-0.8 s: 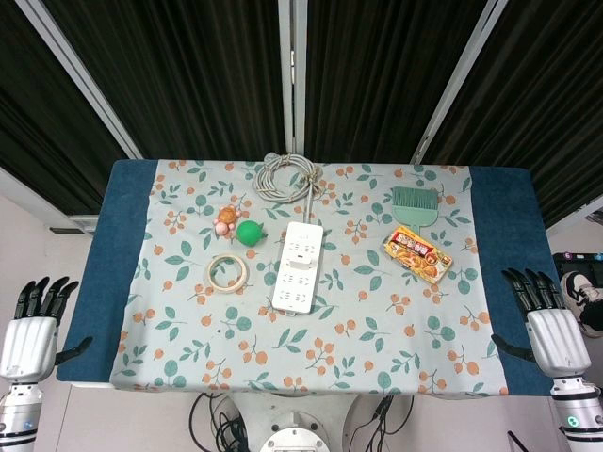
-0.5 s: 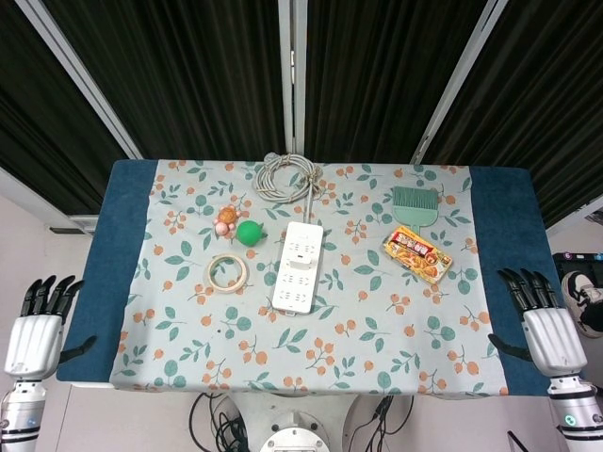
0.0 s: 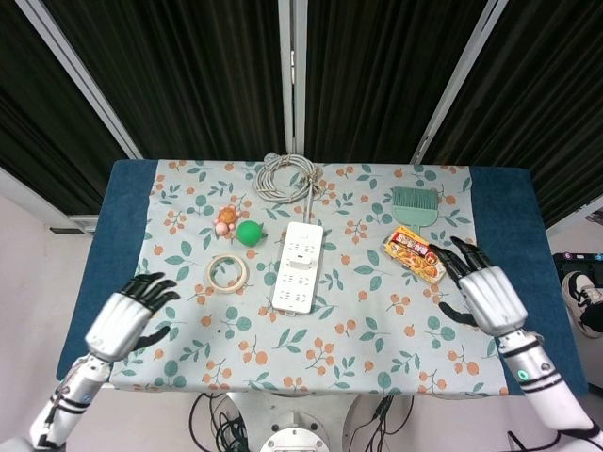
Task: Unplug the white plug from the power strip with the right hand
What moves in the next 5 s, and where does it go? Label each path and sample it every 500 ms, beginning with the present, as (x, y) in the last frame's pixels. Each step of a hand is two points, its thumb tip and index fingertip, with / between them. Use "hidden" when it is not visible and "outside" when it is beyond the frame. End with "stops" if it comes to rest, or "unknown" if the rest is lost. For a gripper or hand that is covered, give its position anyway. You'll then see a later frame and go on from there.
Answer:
white plug: (301, 261) (301, 261) (301, 261) hidden hidden hidden (304, 260) (307, 260) (307, 257) (347, 259) (362, 274)
left robot hand: (169, 328)/(179, 297) (241, 331)/(264, 304) (266, 334)/(291, 309) (271, 334)/(295, 309) (273, 334)/(296, 307) (273, 333)/(295, 306) (275, 332)/(297, 306) (278, 332)/(301, 304) (278, 334)/(301, 305) (254, 315)/(273, 281) (199, 288)/(205, 248)
right robot hand: (439, 304)/(430, 246) (355, 280)/(326, 232) (318, 274)/(285, 234) (308, 273)/(278, 243) (304, 270)/(280, 249) (304, 269)/(284, 250) (307, 270)/(287, 250) (310, 271)/(291, 250) (308, 266)/(291, 247) (348, 271)/(336, 253) (371, 296)/(353, 245)

